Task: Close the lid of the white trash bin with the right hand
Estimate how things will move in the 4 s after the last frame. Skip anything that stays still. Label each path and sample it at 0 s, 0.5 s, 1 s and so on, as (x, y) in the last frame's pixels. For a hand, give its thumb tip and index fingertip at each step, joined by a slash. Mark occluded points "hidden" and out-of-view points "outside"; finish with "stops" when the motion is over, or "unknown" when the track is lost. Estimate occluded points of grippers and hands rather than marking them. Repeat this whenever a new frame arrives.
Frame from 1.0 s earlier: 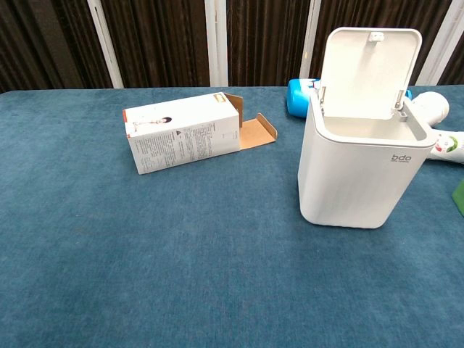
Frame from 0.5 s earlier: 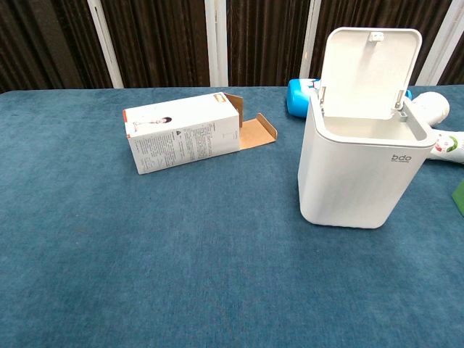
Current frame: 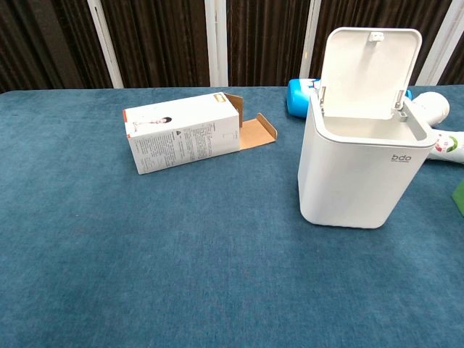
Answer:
white trash bin lid: (368, 74) (368, 74) (368, 74) (371, 75) (370, 90) (368, 111) (368, 116) stops
right robot hand: outside outside (426, 39)/(418, 13) (413, 57)/(384, 39) (413, 84)/(372, 72) (407, 126)/(360, 113) (403, 149)/(356, 122) (405, 142)/(359, 111) (426, 77)/(381, 43)

